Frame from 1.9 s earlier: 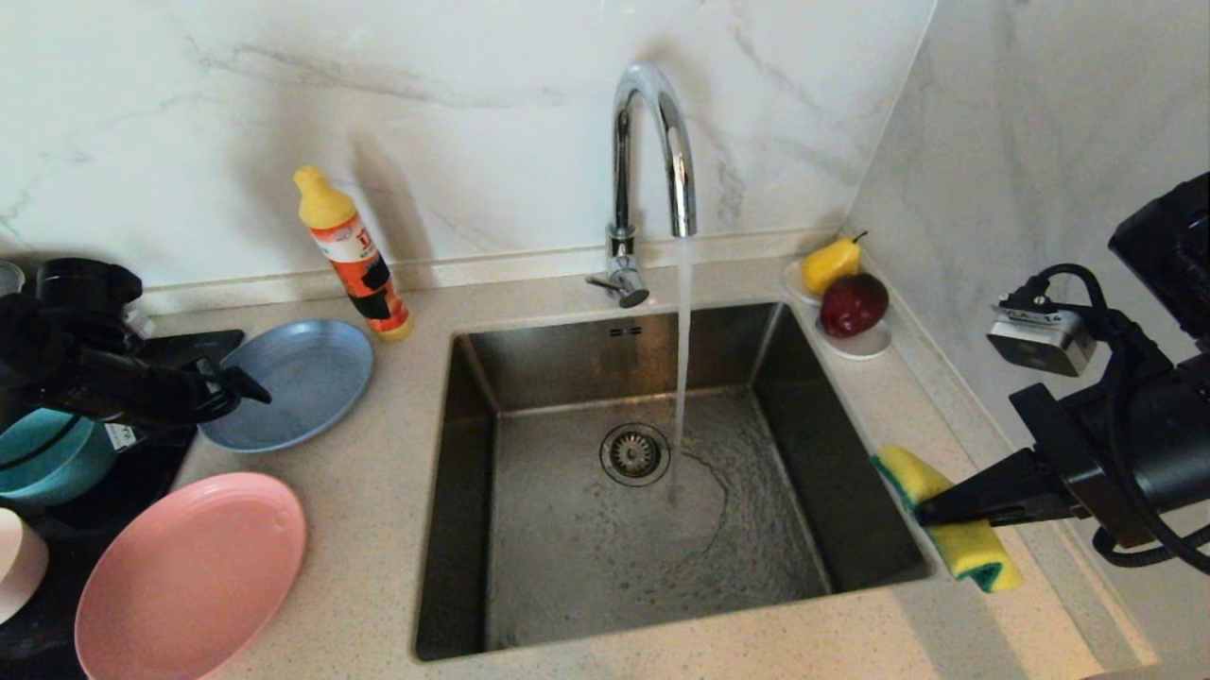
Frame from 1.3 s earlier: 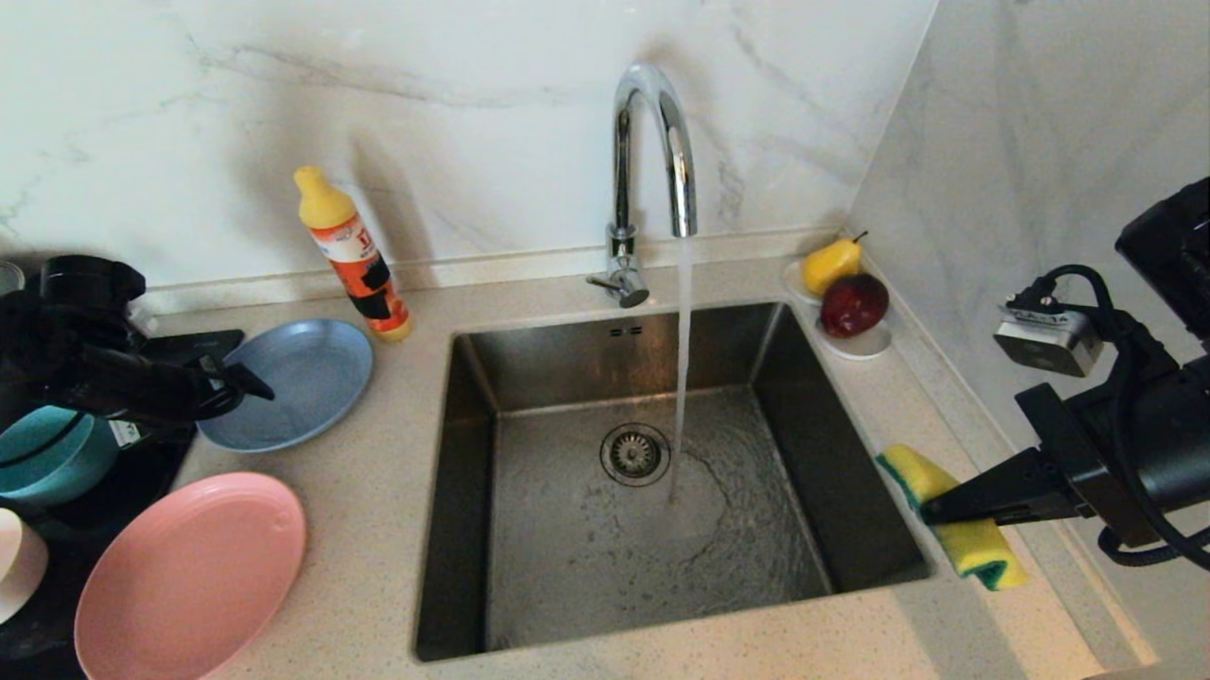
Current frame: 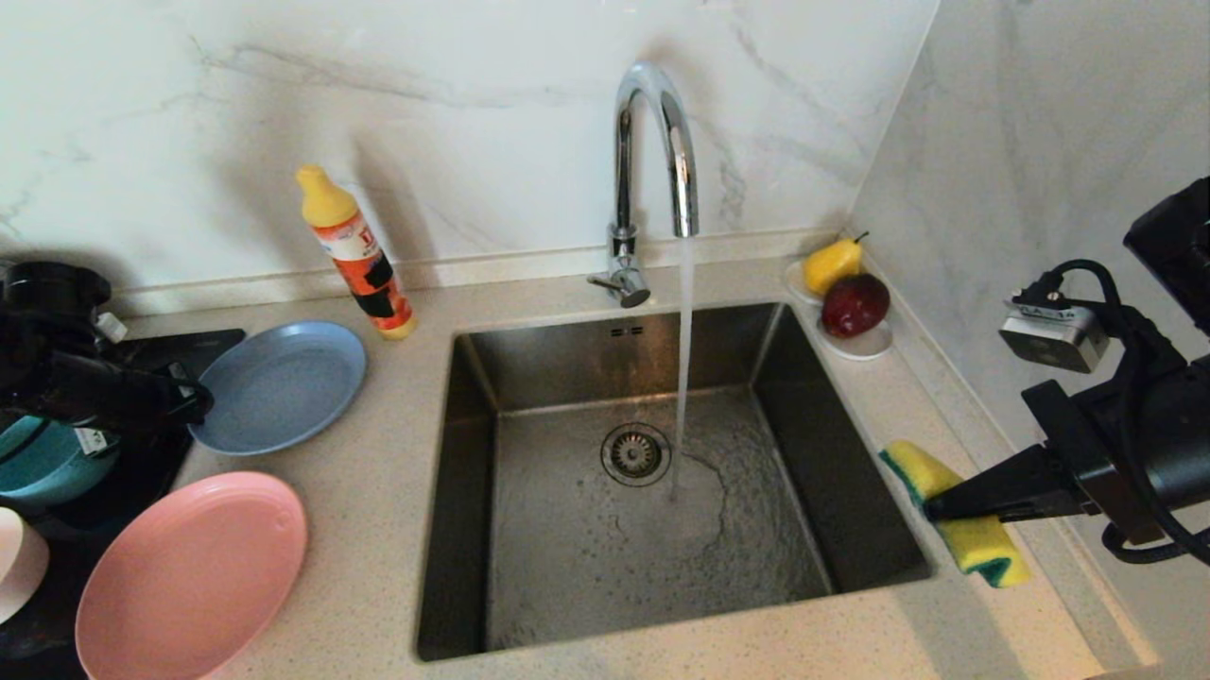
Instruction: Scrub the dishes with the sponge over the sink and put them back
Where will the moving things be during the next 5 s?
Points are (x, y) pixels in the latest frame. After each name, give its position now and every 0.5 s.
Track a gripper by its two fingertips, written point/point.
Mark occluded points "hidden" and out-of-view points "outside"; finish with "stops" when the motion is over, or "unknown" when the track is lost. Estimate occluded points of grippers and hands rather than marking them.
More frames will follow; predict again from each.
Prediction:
blue plate: (276, 387) (254, 386) (212, 372) (139, 317) (80, 210) (130, 164) (285, 235) (450, 354) (569, 383) (651, 396) (686, 416)
yellow and green sponge: (953, 514) (953, 514) (954, 514) (959, 518) (963, 525) (968, 527) (975, 525) (989, 516) (1021, 497) (1048, 491) (1057, 487)
robot's left gripper: (191, 425)/(192, 425) (161, 421)/(162, 420) (109, 394)/(111, 393) (10, 343)/(11, 342) outside outside (148, 211)/(150, 210) (336, 322)/(337, 321) (475, 348)/(476, 347) (560, 360)/(561, 360) (600, 377)/(601, 377)
robot's right gripper: (936, 511)/(938, 512) (937, 508)/(938, 509) (938, 509)/(939, 510) (941, 516)/(943, 517) (946, 522)/(947, 523) (949, 522)/(950, 523) (957, 523)/(958, 524) (967, 510)/(968, 512) (1003, 494)/(1004, 495) (1027, 487)/(1028, 488) (1035, 483)/(1036, 484)

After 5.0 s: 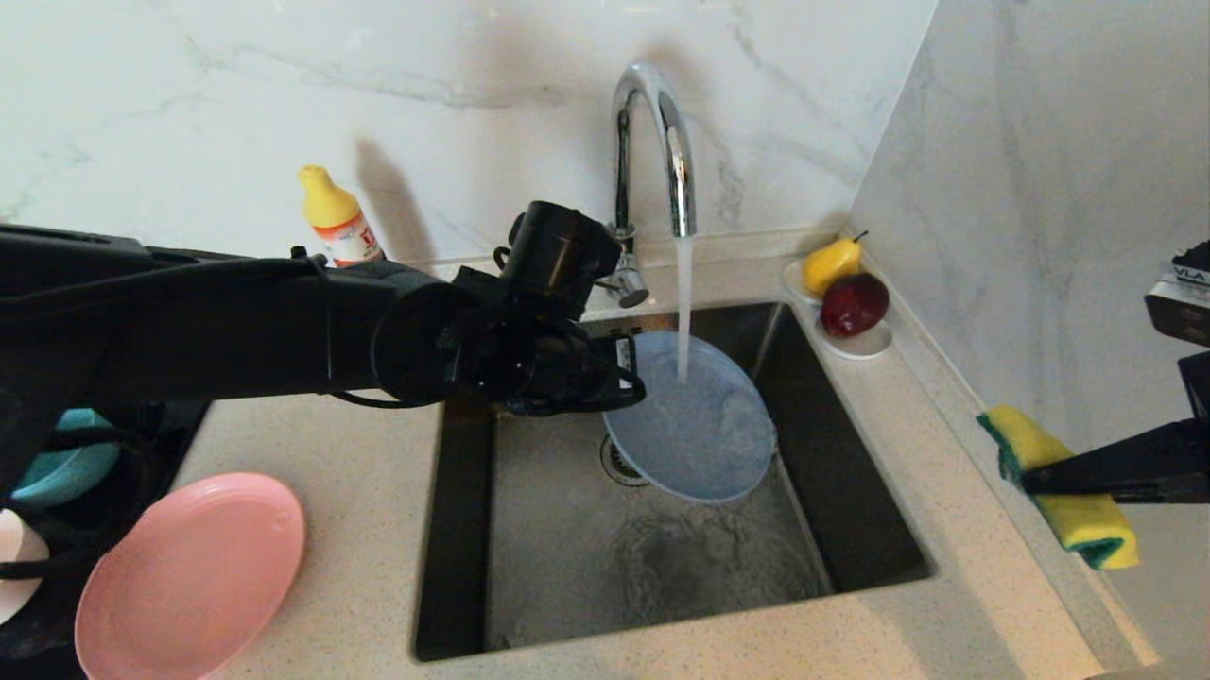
blue plate: (686, 416) (617, 416) (550, 395) (483, 374) (503, 409) (530, 450) (562, 499) (558, 526) (568, 539) (579, 557) (584, 565)
yellow and green sponge: (1057, 487) (1048, 493) (1034, 511) (1020, 530) (969, 563) (912, 597) (809, 621) (705, 623) (650, 604) (631, 598) (621, 612)
robot's left gripper: (600, 377)/(601, 377) (539, 377)/(540, 377) (414, 332)/(415, 332) (393, 326)/(394, 326) (401, 340)/(403, 340) (433, 391)/(434, 391) (470, 436)/(472, 437) (462, 450)/(463, 451) (472, 466)/(473, 466) (487, 477)/(488, 477) (492, 488)/(493, 489)
robot's right gripper: (1035, 483)/(1036, 484) (1026, 489)/(1027, 491) (1009, 507)/(1010, 508) (998, 526)/(999, 528) (979, 548)/(980, 549) (889, 589)/(890, 589) (786, 625)/(788, 625) (678, 614)/(680, 614) (639, 602)/(641, 603) (623, 594)/(625, 594) (616, 601)/(618, 601)

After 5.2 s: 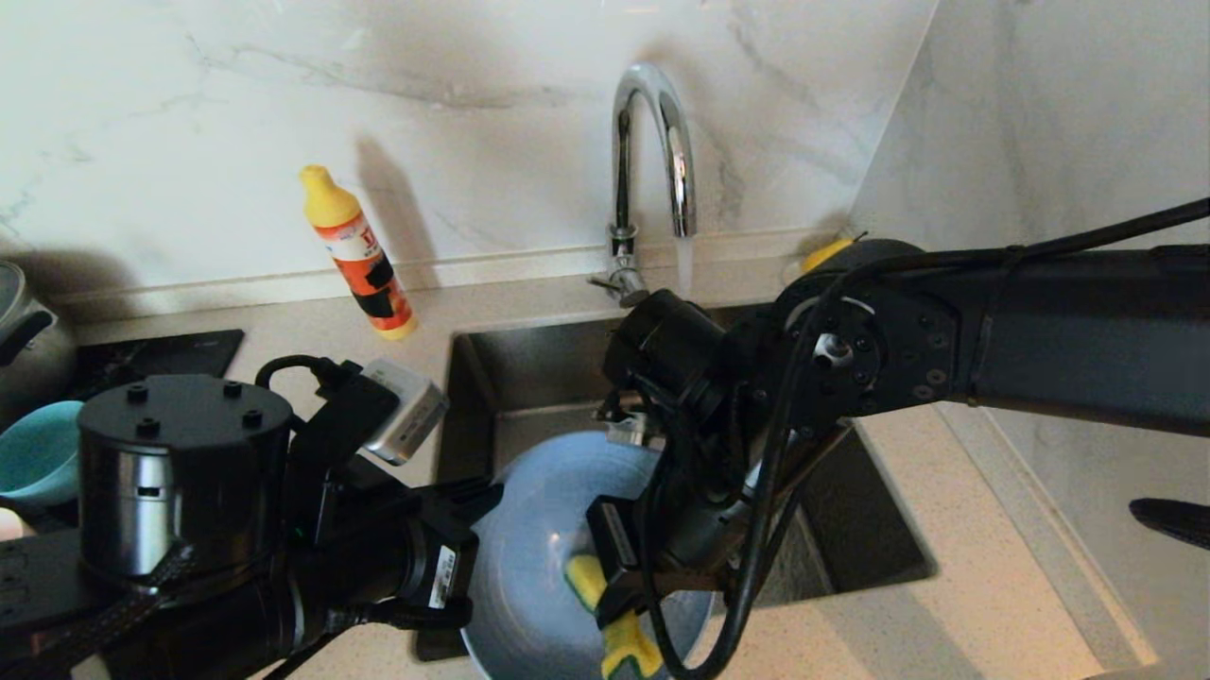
yellow and green sponge: (616, 620) (616, 588) (616, 556) (627, 532) (670, 543) (648, 605) (617, 621) (589, 582) (652, 531) (682, 605) (631, 620)
robot's right gripper: (607, 614)/(609, 614) (578, 645)/(580, 645) (579, 579)/(581, 579) (630, 519)/(632, 520) (673, 542)/(675, 542) (660, 607)/(662, 607) (599, 623)/(601, 623) (580, 579)/(582, 579) (652, 527)/(654, 527) (679, 601)/(681, 601) (618, 617)/(621, 617)

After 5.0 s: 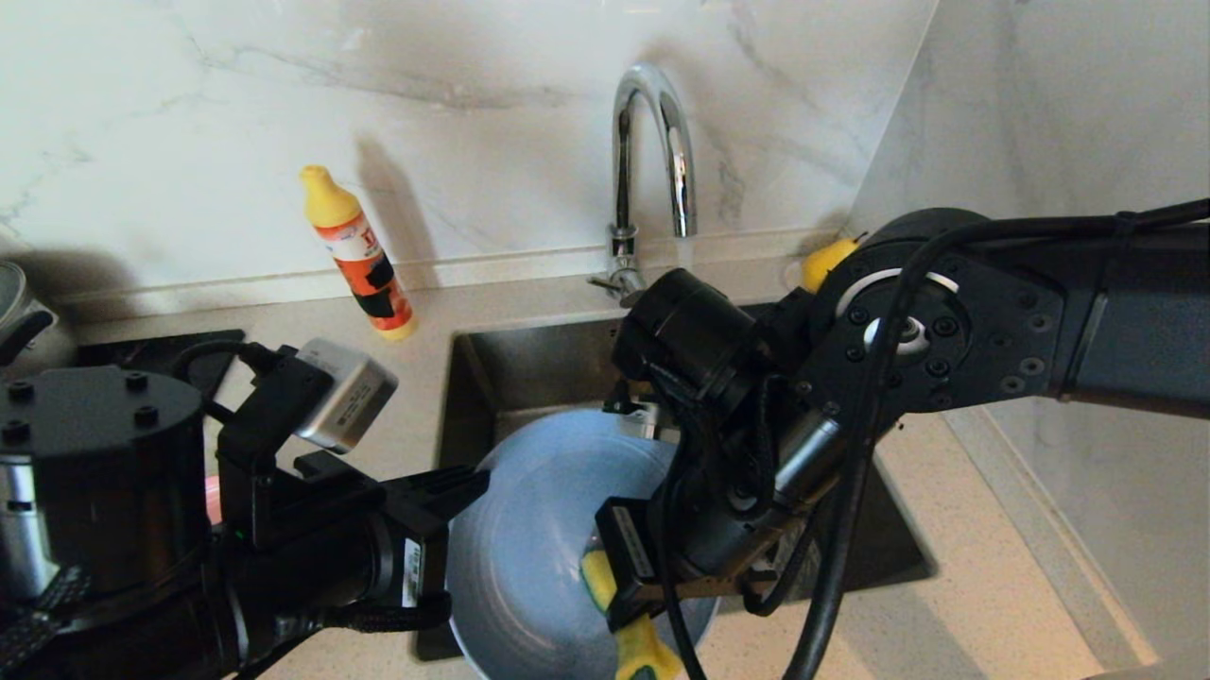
blue plate: (584, 552) (578, 567) (570, 580) (569, 579) (593, 534) (635, 455) (637, 426) (619, 422) (602, 418) (494, 387) (433, 370)
yellow and green sponge: (631, 620) (598, 609) (605, 568) (650, 520) (755, 463) (912, 385) (975, 379) (991, 408) (1007, 438) (1001, 462) (995, 480)
robot's left gripper: (478, 476)/(479, 476) (474, 494)/(475, 495) (467, 510)/(469, 511) (462, 503)/(463, 504) (478, 471)/(479, 471) (540, 398)/(541, 398) (590, 387)/(591, 387) (619, 400)/(620, 400) (547, 392)/(548, 392) (398, 352)/(399, 353) (346, 334)/(347, 334)
robot's right gripper: (618, 617)/(621, 617) (569, 610)/(571, 610) (602, 560)/(604, 560) (646, 506)/(649, 506) (705, 472)/(707, 472) (896, 359)/(898, 361) (968, 390)/(969, 392) (987, 412)/(989, 413) (987, 435)/(988, 437) (979, 462)/(980, 463) (974, 474)/(976, 475)

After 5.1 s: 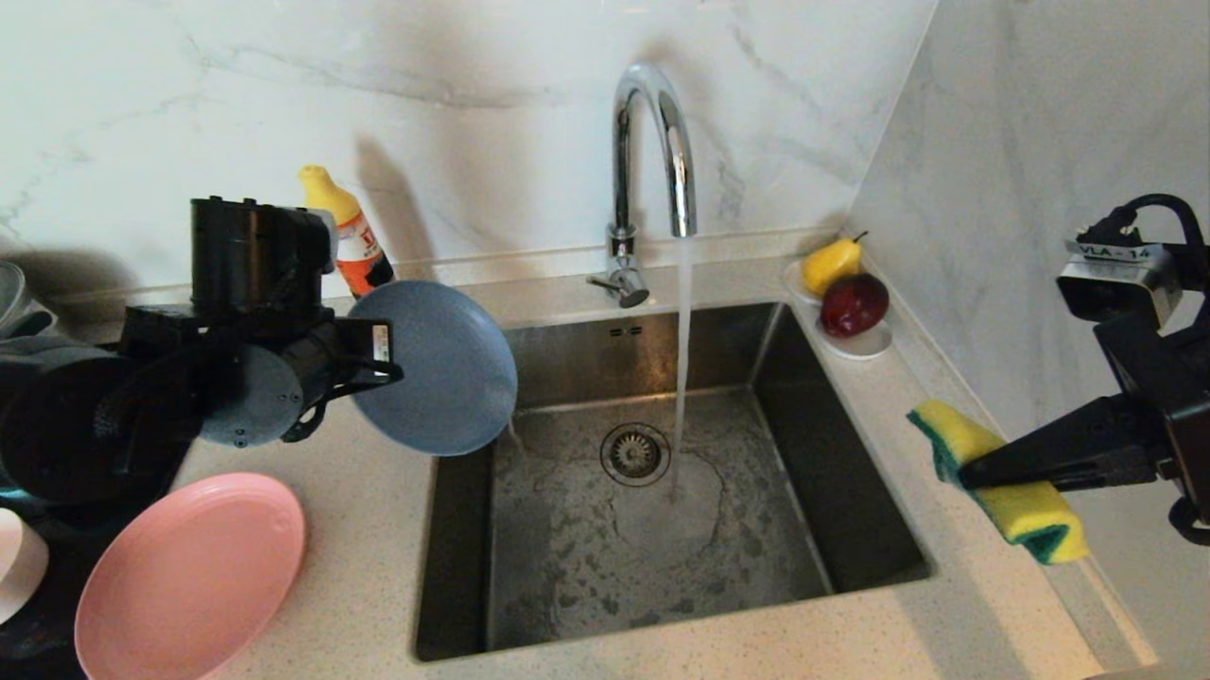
blue plate: (429, 368) (355, 386) (287, 389) (255, 402) (251, 416) (257, 414) (258, 414) (259, 414) (259, 414) (264, 413) (270, 412)
pink plate: (191, 580) (191, 580) (191, 580) (191, 580) (191, 580) (191, 580) (191, 580) (191, 580) (192, 581) (183, 595) (171, 613)
yellow and green sponge: (994, 482) (978, 480) (974, 484) (967, 489) (964, 493) (962, 498) (970, 506) (976, 514) stops
robot's left gripper: (336, 335)/(338, 335) (254, 364)/(255, 364) (178, 380)/(179, 380) (145, 400)/(146, 399) (143, 429)/(147, 427) (91, 431)/(159, 403) (39, 487)/(146, 439) (5, 605)/(134, 540) (49, 636)/(72, 623) outside outside
robot's right gripper: (974, 476)/(976, 478) (959, 475)/(960, 477) (952, 480)/(953, 481) (945, 485)/(947, 487) (943, 489)/(944, 490) (943, 494)/(944, 495) (950, 501)/(951, 503) (955, 507)/(957, 509) (954, 519)/(956, 520) (953, 519)/(954, 521) (947, 512)/(949, 513)

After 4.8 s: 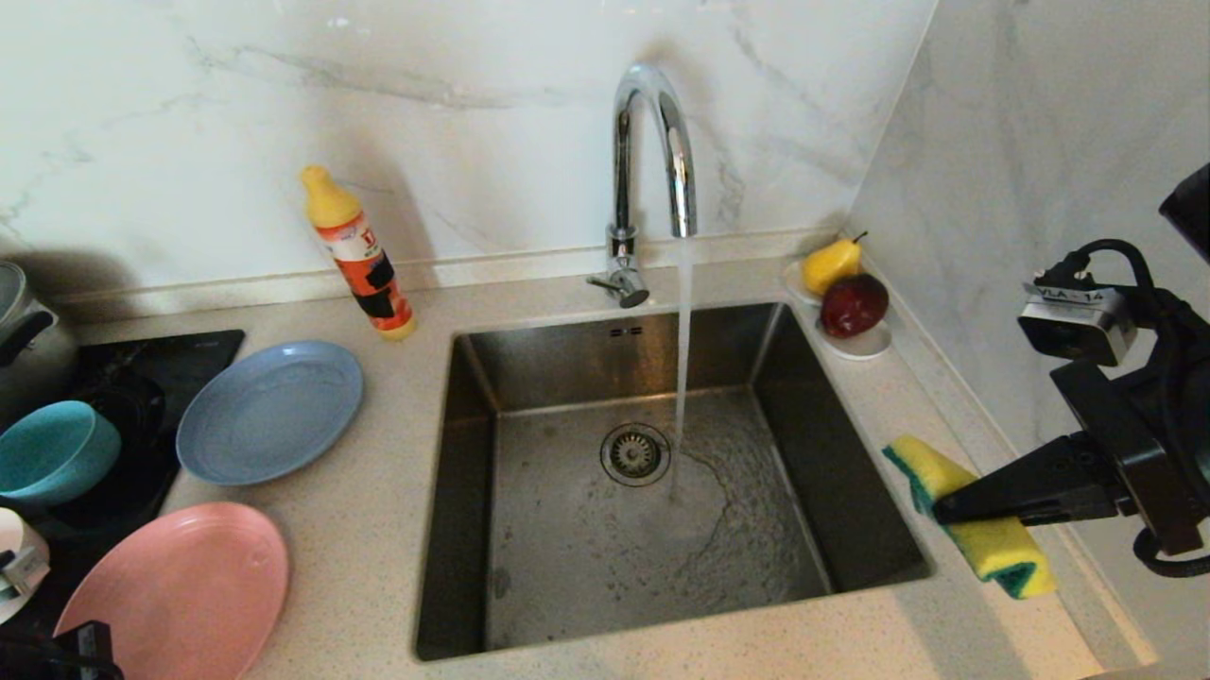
pink plate: (170, 612) (171, 614) (173, 619) (177, 626) (181, 633) stops
robot's left gripper: outside outside outside outside outside (228, 676)/(229, 675) (138, 609)/(139, 609) (64, 605)/(66, 604) (55, 622)/(77, 607) (46, 660)/(124, 601) outside/(161, 605)

